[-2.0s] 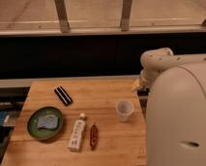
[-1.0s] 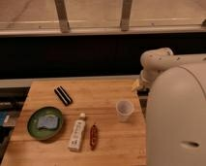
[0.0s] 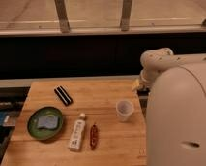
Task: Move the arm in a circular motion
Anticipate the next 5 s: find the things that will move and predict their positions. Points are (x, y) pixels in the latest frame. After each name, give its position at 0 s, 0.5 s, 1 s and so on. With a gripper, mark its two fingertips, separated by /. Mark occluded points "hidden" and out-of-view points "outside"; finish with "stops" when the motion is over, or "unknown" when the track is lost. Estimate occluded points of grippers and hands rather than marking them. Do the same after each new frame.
robot's right gripper: (133, 91)/(153, 89) (123, 86)/(142, 82) (103, 84)/(121, 78) (84, 91)/(100, 81) (83, 99)/(100, 88) (104, 102)/(122, 92) (125, 91)/(144, 84) (123, 83)/(141, 76) (102, 81)/(119, 73) (87, 93)/(103, 82) (96, 102)/(114, 91)

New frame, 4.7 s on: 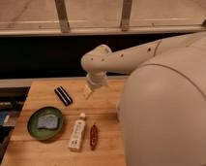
robot's right gripper: (87, 98)/(104, 86) (107, 101)/(125, 92) (130, 92)/(149, 86) (128, 87)/(147, 80) (108, 83)/(125, 75) (88, 88)/(104, 76) (84, 95)/(101, 83) (104, 98)/(123, 88) (123, 88)/(142, 81) (119, 79)/(136, 72) (102, 82)/(119, 73)

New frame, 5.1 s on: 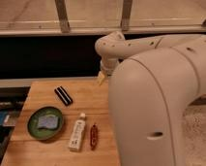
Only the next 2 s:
robot's right gripper: (100, 85)/(117, 75) (100, 100)/(117, 87) (114, 102)/(133, 92) (119, 88)/(138, 79) (111, 84)/(128, 73)

